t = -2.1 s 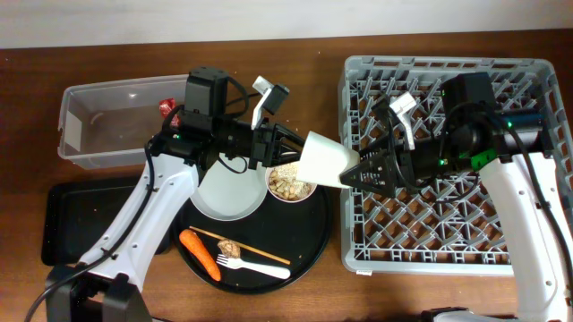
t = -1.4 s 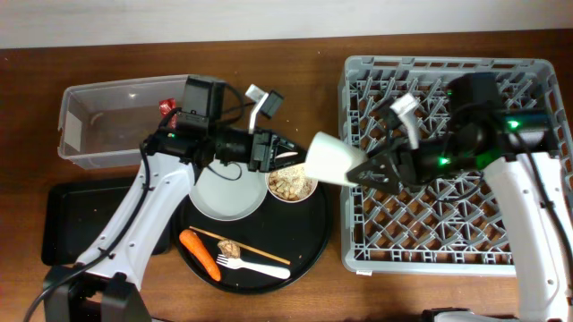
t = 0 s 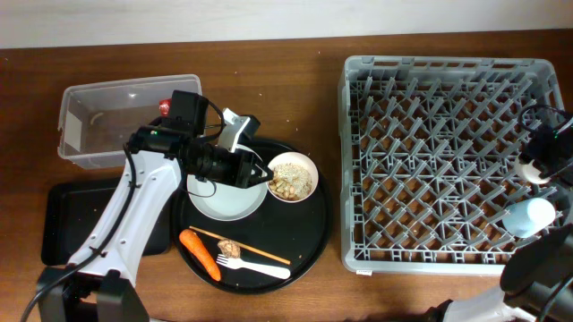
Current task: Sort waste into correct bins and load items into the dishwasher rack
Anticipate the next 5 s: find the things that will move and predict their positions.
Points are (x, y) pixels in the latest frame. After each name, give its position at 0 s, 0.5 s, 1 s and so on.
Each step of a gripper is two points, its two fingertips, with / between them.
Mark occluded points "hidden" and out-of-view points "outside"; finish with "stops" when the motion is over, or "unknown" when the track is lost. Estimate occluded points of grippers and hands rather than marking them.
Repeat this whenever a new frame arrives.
white cup: (534, 169) (517, 167) (508, 169) (514, 168) stops
pink bowl: (292, 177) (292, 177) (292, 177) (292, 177) (292, 177) (292, 177) (286, 177) (256, 174) (226, 171) (157, 186) (149, 184)
rice and nut shells: (290, 182) (290, 182) (290, 182) (290, 182) (290, 182) hidden hidden hidden (217, 175) (152, 191) (140, 191)
robot's left gripper: (262, 174)/(272, 176) (262, 174)/(272, 176) (255, 175)/(269, 177) (233, 174)/(251, 177) (293, 176)/(310, 185) (310, 187)/(325, 197) (315, 189)/(317, 190) (311, 192)/(311, 192) (264, 176)/(264, 176) (179, 179)/(179, 179) (164, 173)/(164, 173)
robot's right gripper: (526, 163)/(548, 177) (507, 146)/(547, 174) (482, 146)/(518, 174) (404, 165)/(447, 168) (418, 172)/(467, 180) stops

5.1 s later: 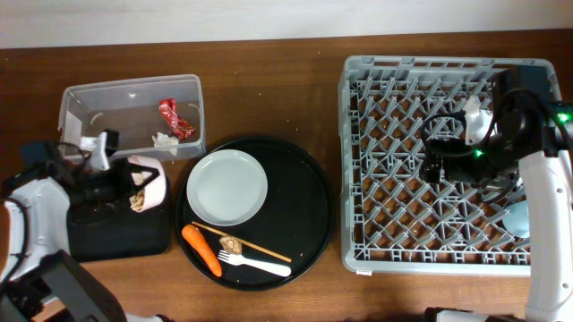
pink bowl: (148, 183) (142, 189) (138, 188) (138, 188) (136, 191) (132, 185) (130, 189) (171, 191) (241, 192) (286, 203) (298, 214)
rice and nut shells: (138, 191) (134, 209) (133, 222) (134, 222) stops
robot's left gripper: (159, 172)/(159, 172) (146, 179)/(146, 179) (135, 176)/(135, 176) (135, 177)/(135, 177) (135, 180)/(135, 180) (127, 174)/(127, 174) (120, 177)/(120, 177) (146, 175)/(146, 175) (261, 193)/(261, 193) (302, 212)/(302, 212) (285, 212)/(304, 223)

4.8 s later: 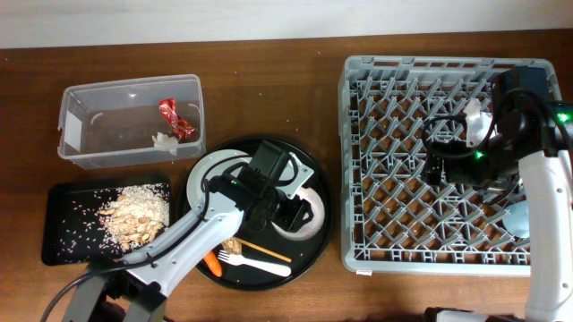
pink bowl: (298, 214) (298, 214) (298, 214) (298, 214) (295, 216) (292, 218) (385, 162) (501, 92) (542, 74) (532, 89) (526, 97)
robot's left gripper: (296, 207)/(311, 218) (215, 195)/(242, 198) (151, 203)/(187, 194) stops
robot's right gripper: (423, 177)/(473, 184) (385, 178)/(428, 174) (313, 205)/(346, 188) (300, 213)/(331, 198) (305, 216)/(320, 208) (314, 209)/(314, 209) (339, 166)/(339, 166) (515, 92)/(515, 92) (560, 96)/(560, 96) (537, 106)/(537, 106) (528, 108)/(528, 108)

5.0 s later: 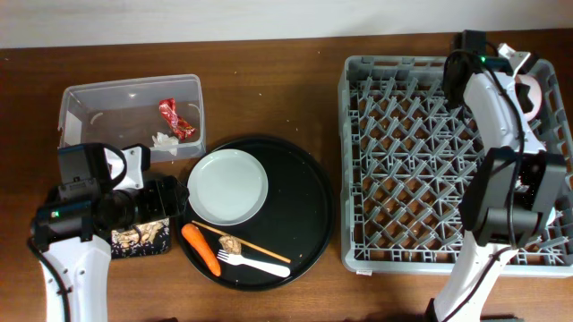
pink bowl: (526, 97) hidden hidden hidden hidden (489, 106) (489, 106) (489, 106) (489, 106) hidden (489, 106)
pale grey plate: (227, 188) (227, 188) (227, 188) (227, 188) (227, 188) (227, 188) (259, 166) (310, 129) (362, 92) hidden (445, 115)
robot's left gripper: (151, 202)/(187, 192) (150, 202)/(187, 192) (150, 201)/(187, 192) (150, 201)/(187, 191) (118, 224)/(162, 203) (94, 239)/(136, 208) stops
robot's right gripper: (528, 108)/(528, 108) (500, 124)/(506, 125) (471, 137)/(484, 139) (409, 118)/(432, 120) (268, 170)/(290, 160) (260, 182)/(278, 177) (259, 186)/(268, 184) (265, 187)/(266, 187) (359, 105)/(359, 105) (520, 79)/(520, 79) (497, 103)/(497, 103)

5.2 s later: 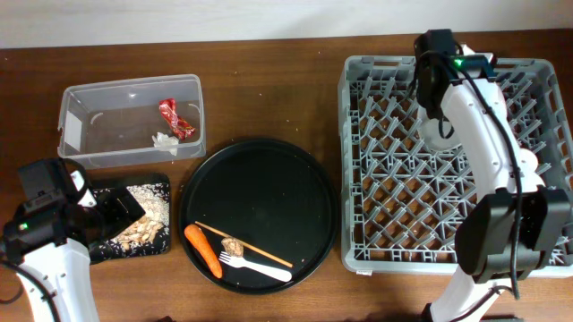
pale grey plate: (445, 115) (432, 117) (426, 121) hidden hidden hidden hidden hidden hidden hidden hidden
carrot: (204, 250) (204, 250) (204, 250) (204, 250) (205, 250) (206, 250) (208, 250) (202, 246) (160, 240) (117, 234) (102, 234)
robot's left gripper: (95, 239)/(136, 208) (95, 239)/(136, 208) (95, 239)/(136, 208) (112, 237)/(153, 208) (173, 246)/(212, 230) (196, 244)/(231, 229) (203, 251)/(224, 242) (206, 245)/(215, 241) (169, 213)/(177, 208) (93, 228)/(99, 220) (96, 233)/(103, 225)
robot's right gripper: (482, 112)/(482, 112) (415, 115)/(432, 115) (404, 124)/(429, 124) (370, 154)/(403, 148) (368, 156)/(401, 149) (369, 157)/(402, 150) (369, 158)/(402, 151) (369, 159)/(403, 151) (370, 159)/(403, 152) (370, 161)/(403, 154) (371, 164)/(404, 157)

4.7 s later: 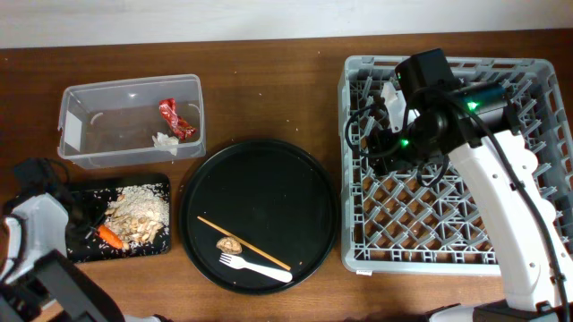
robot's left gripper: (94, 231)/(100, 223) (92, 239)/(107, 221) (159, 196)/(179, 185) (215, 248)/(246, 252) (217, 252)/(248, 254) (227, 243)/(245, 243) (228, 248)/(241, 248) (188, 206)/(200, 202) (94, 212)/(104, 203) (97, 223)/(111, 210) (108, 228)/(123, 213)

